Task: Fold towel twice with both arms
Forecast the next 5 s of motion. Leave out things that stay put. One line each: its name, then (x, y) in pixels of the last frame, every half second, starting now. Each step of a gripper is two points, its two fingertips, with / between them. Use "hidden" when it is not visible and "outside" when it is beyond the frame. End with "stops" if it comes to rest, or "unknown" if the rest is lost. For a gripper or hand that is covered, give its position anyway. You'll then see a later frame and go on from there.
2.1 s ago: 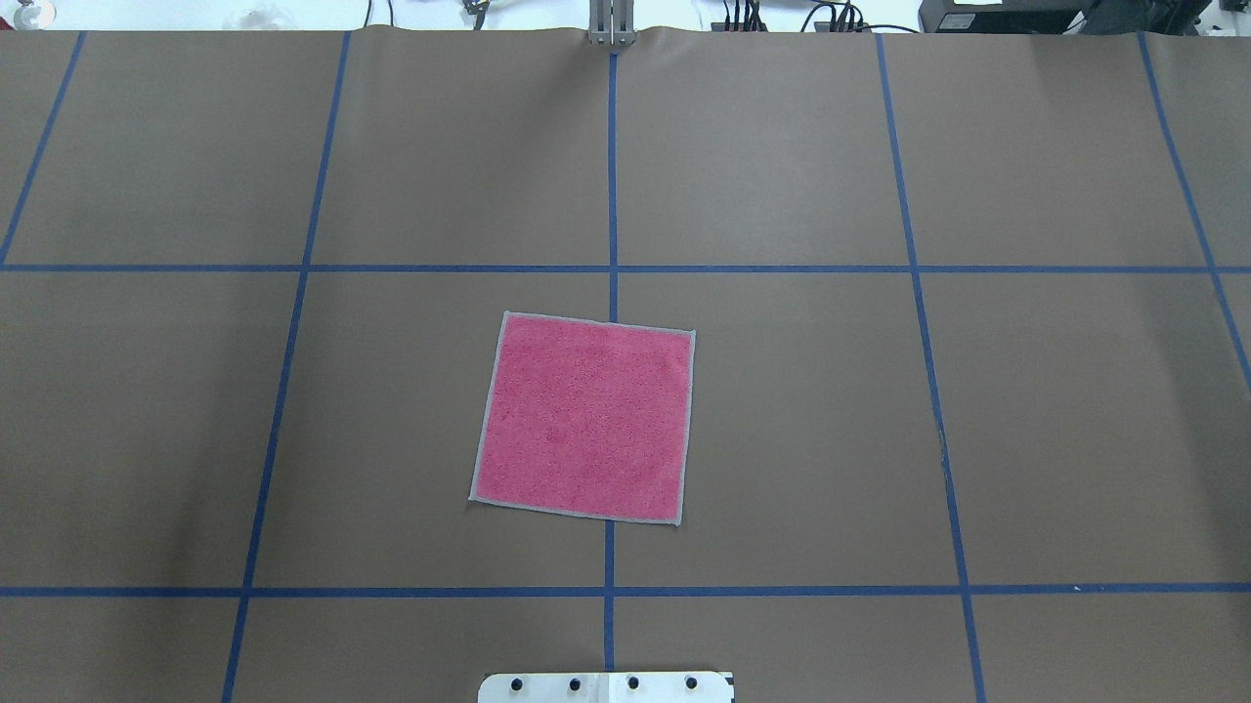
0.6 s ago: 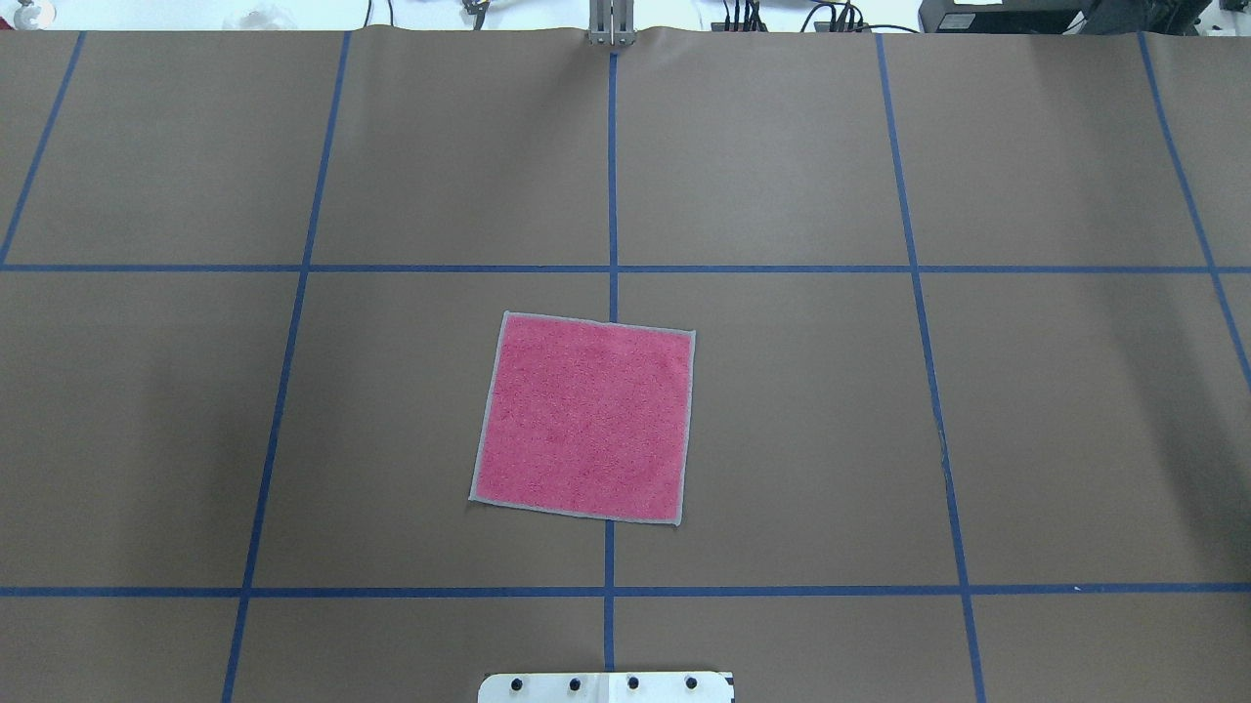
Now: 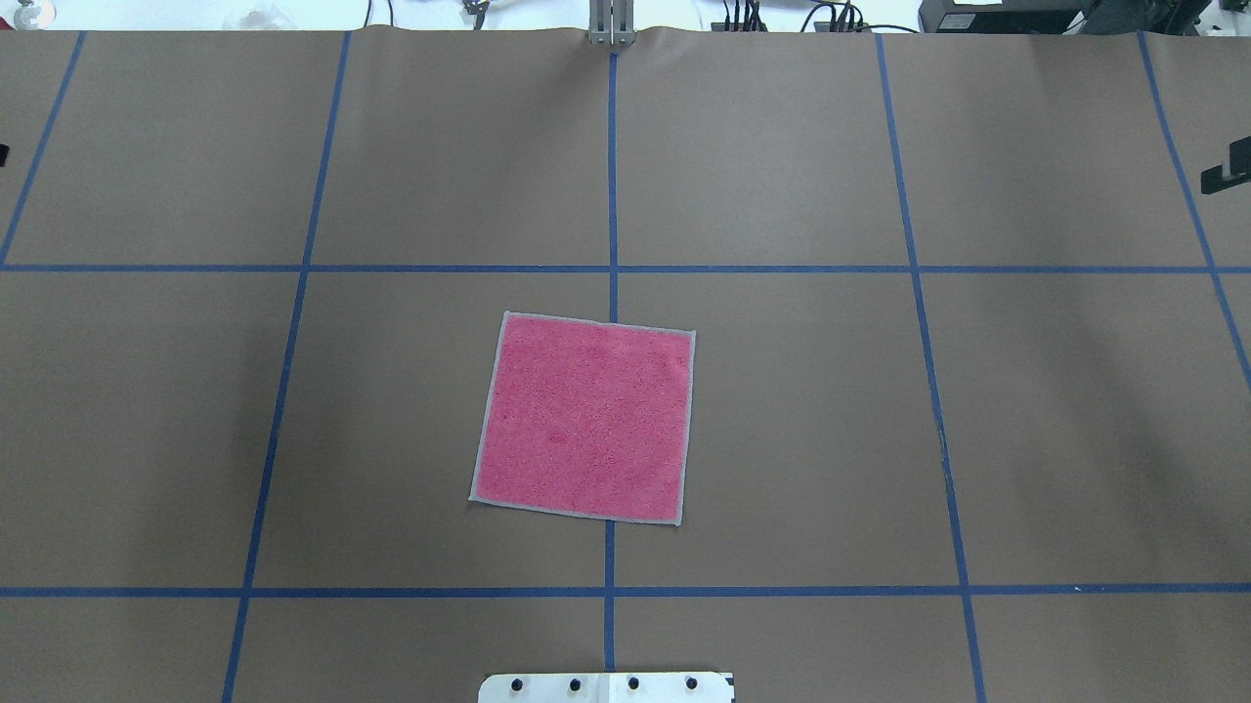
robot's left gripper: outside/(8, 160) (136, 212)/(198, 211) (307, 303)/(370, 285) (407, 401)/(471, 379) (446, 461)/(499, 446) (449, 472)/(498, 459) (458, 486)/(506, 473) (466, 495)/(503, 484) (466, 496)/(500, 486) (469, 495)/(494, 488) (480, 492)/(483, 491)
robot's right gripper: (1201, 184)/outside (1050, 193)/(1128, 222) (940, 246)/(1013, 292) (845, 331)/(908, 386) (816, 366)/(877, 421) (812, 372)/(873, 426) stops

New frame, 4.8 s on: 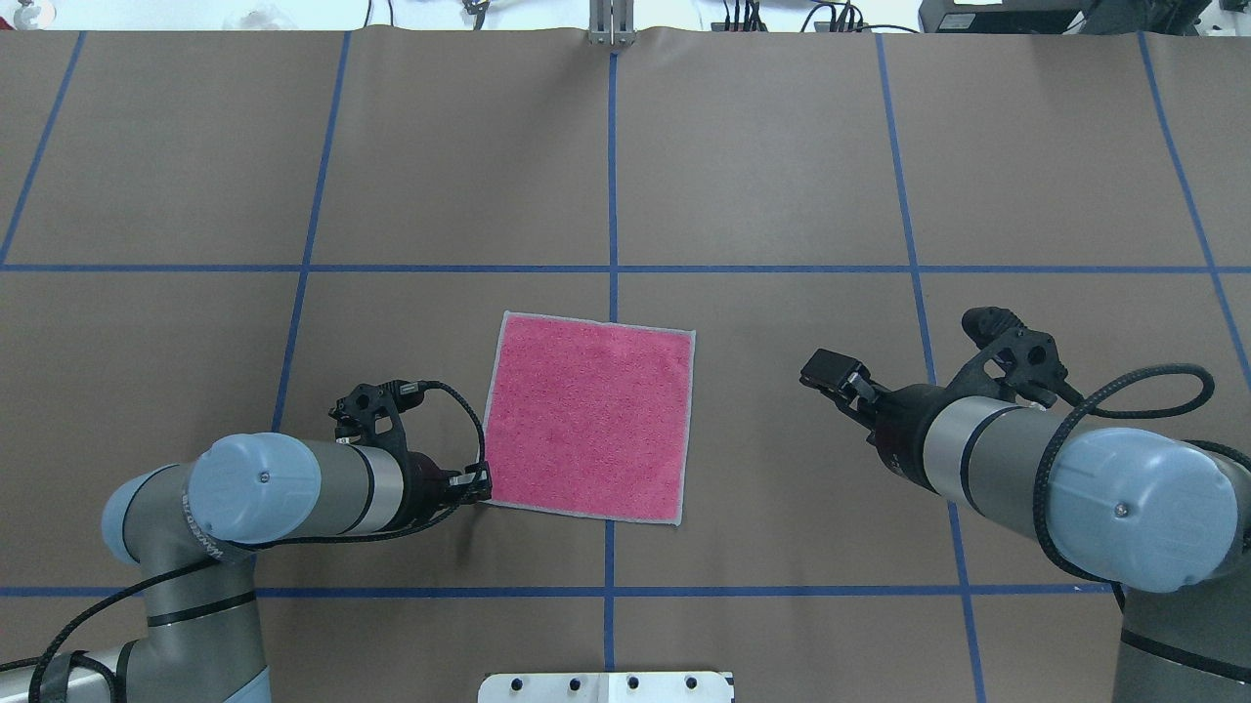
robot's right gripper: (809, 376)/(871, 430) (805, 381)/(867, 435) (760, 420)/(818, 470) (698, 449)/(746, 498) (667, 461)/(703, 506) (664, 468)/(698, 514) (665, 472)/(697, 514) (663, 480)/(695, 520) (658, 482)/(688, 519) stops

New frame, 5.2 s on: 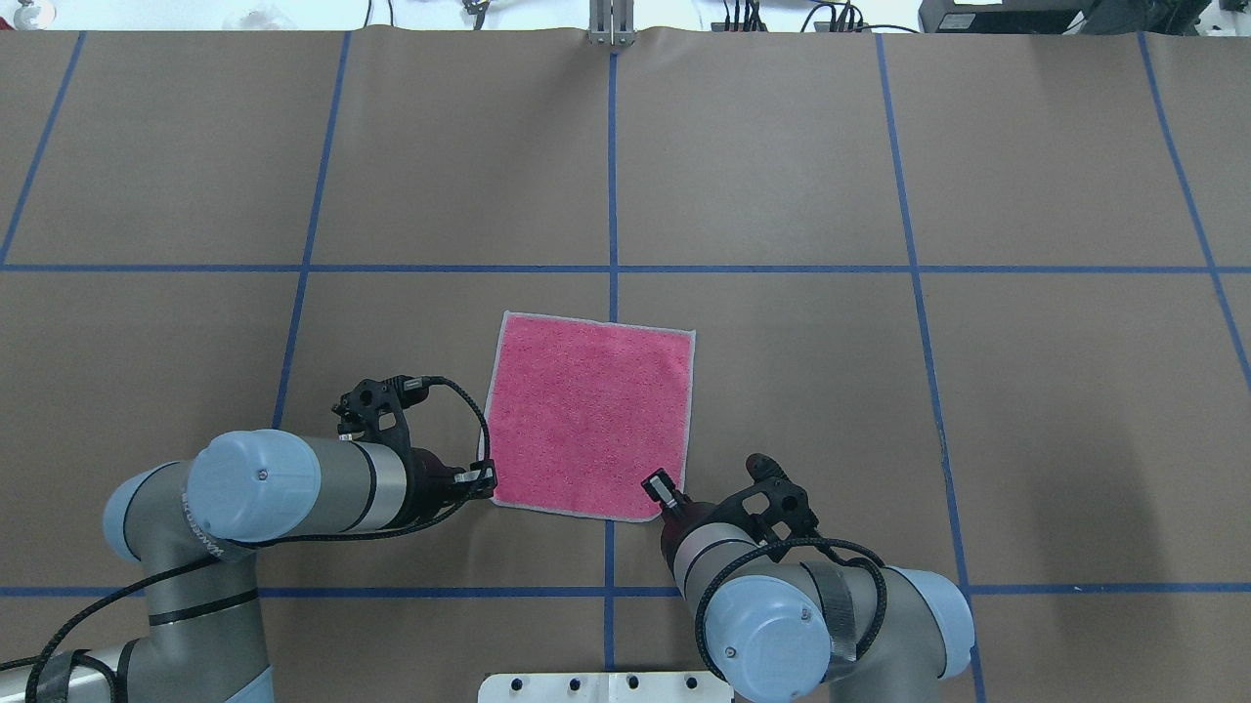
pink and grey towel: (586, 416) (588, 415) (592, 408) (593, 394) (594, 380) (594, 375) stops
robot's left gripper: (489, 488)/(489, 488) (493, 487)/(493, 487) (500, 478)/(500, 478) (489, 445)/(489, 445) (501, 409)/(501, 409) (506, 379)/(506, 379) (504, 358)/(504, 358) (514, 353)/(514, 353) stops
robot's right gripper: (666, 491)/(677, 505) (672, 487)/(673, 487) (690, 473)/(690, 473) (701, 432)/(701, 433) (704, 400)/(704, 401) (703, 379)/(703, 379) (696, 357)/(696, 358) stops

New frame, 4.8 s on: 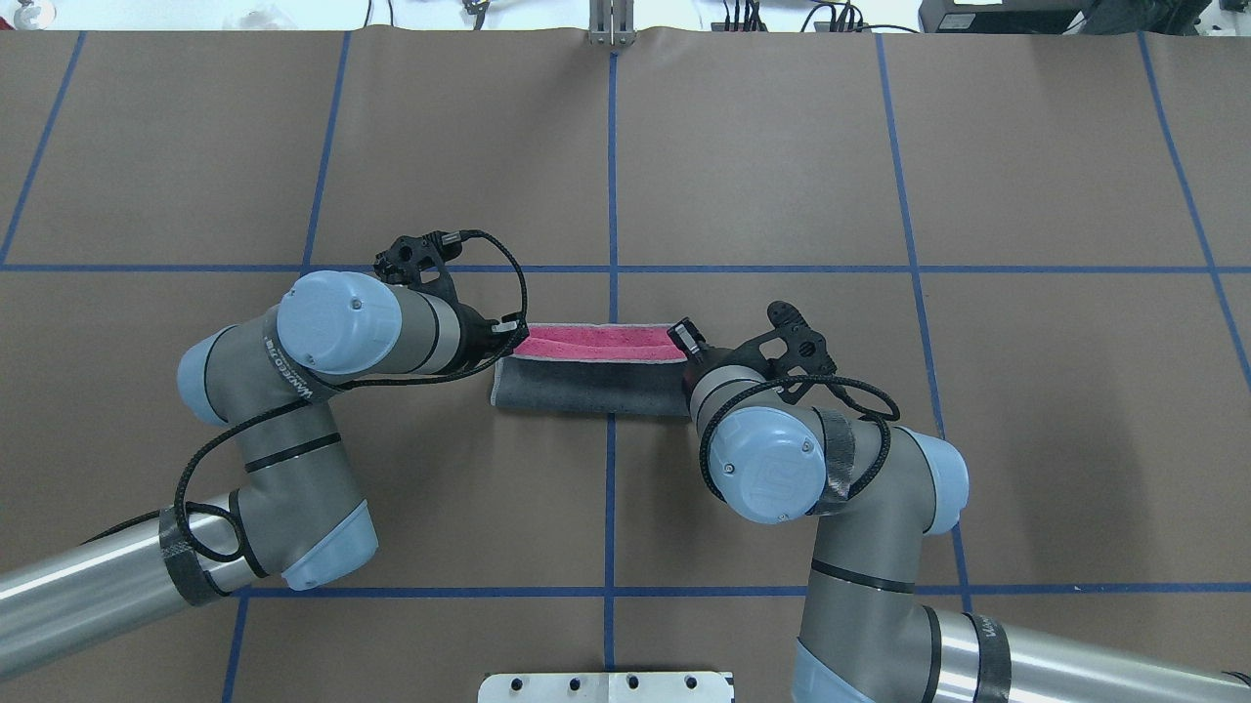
robot's left gripper: (507, 347)/(507, 347) (504, 346)/(504, 346) (499, 336)/(499, 336) (480, 331)/(520, 319) (461, 324)/(526, 306) (474, 333)/(536, 317) (512, 339)/(538, 333) (536, 357)/(536, 357) (537, 360)/(537, 360) (539, 334)/(539, 334) (525, 282)/(525, 282)
robot's right gripper: (700, 349)/(700, 349) (701, 350)/(701, 350) (699, 342)/(707, 351) (684, 316)/(726, 359) (686, 299)/(739, 349) (710, 268)/(767, 315) stops

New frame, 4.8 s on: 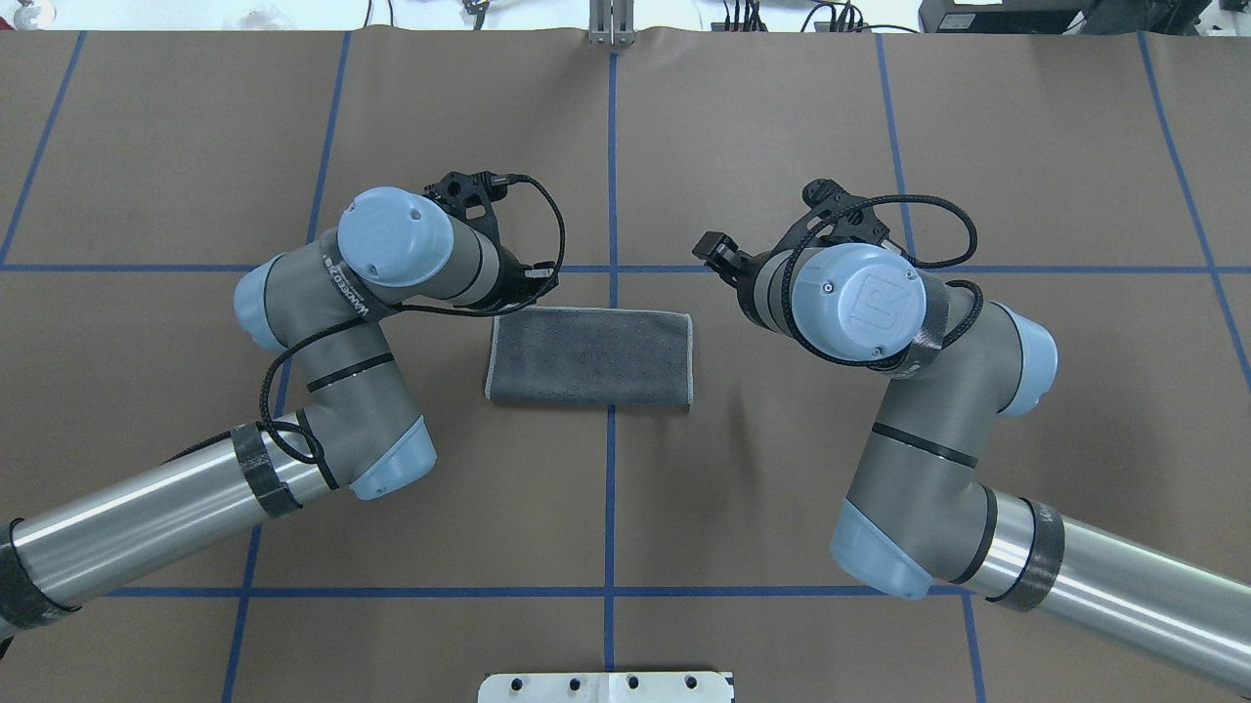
robot's left gripper: (531, 300)/(531, 300) (527, 283)/(527, 283) (484, 325)/(507, 321) (460, 385)/(525, 366) (471, 394)/(527, 360) (463, 399)/(515, 364) (478, 399)/(513, 375) (483, 400)/(513, 380) stops
robot's right gripper: (714, 262)/(772, 308) (716, 262)/(774, 309) (749, 256)/(811, 297) (827, 218)/(896, 248) (910, 188)/(984, 208) stops

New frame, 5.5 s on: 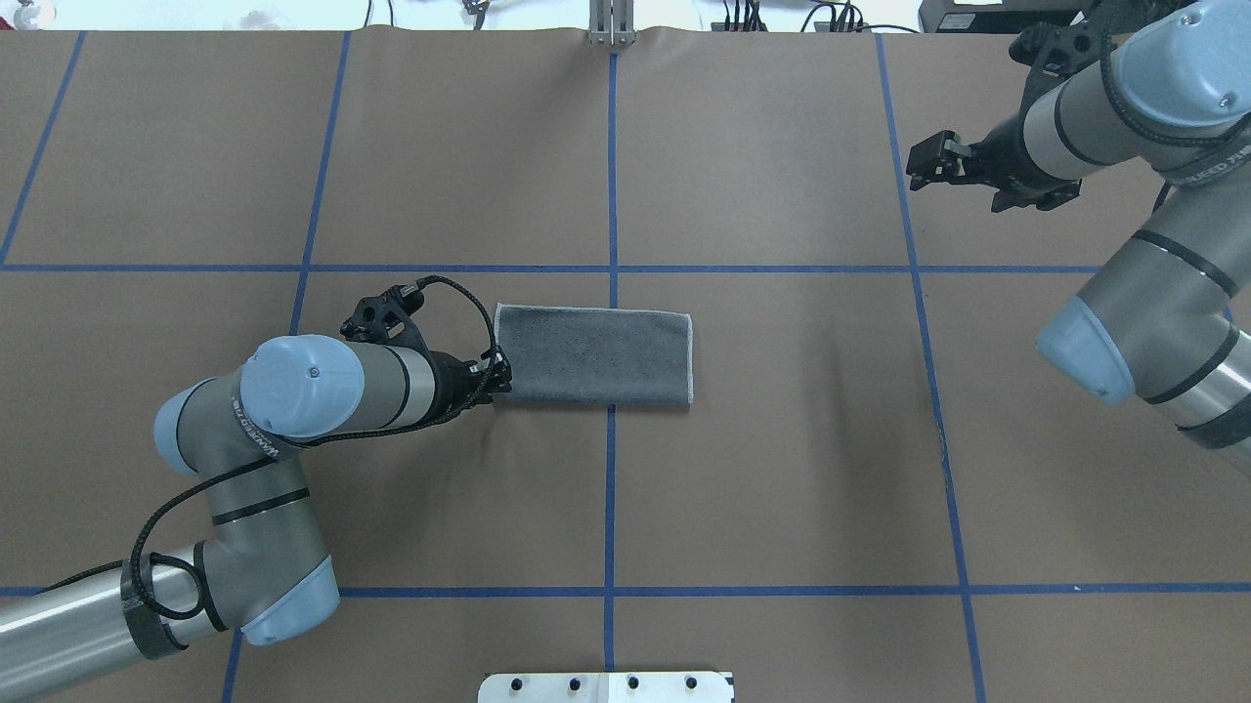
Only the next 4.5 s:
pink and grey towel: (590, 355) (590, 355) (590, 356) (583, 358) (555, 363) (535, 367) (551, 369) (569, 365) (579, 365) (582, 369)
robot's left gripper: (490, 395)/(507, 383) (491, 391)/(503, 383) (493, 389)/(501, 384) (489, 385)/(490, 384) (440, 388)/(441, 388) (436, 371)/(437, 371) (500, 360)/(501, 359) (583, 366)/(584, 366) (615, 362)/(616, 361) (625, 375)/(626, 375)
robot's right gripper: (916, 184)/(991, 203) (916, 184)/(990, 203) (915, 183)/(990, 203) (918, 184)/(993, 203) (956, 170)/(1033, 184) (1074, 148)/(1152, 146) (1170, 145)/(1249, 139) (1204, 153)/outside stops

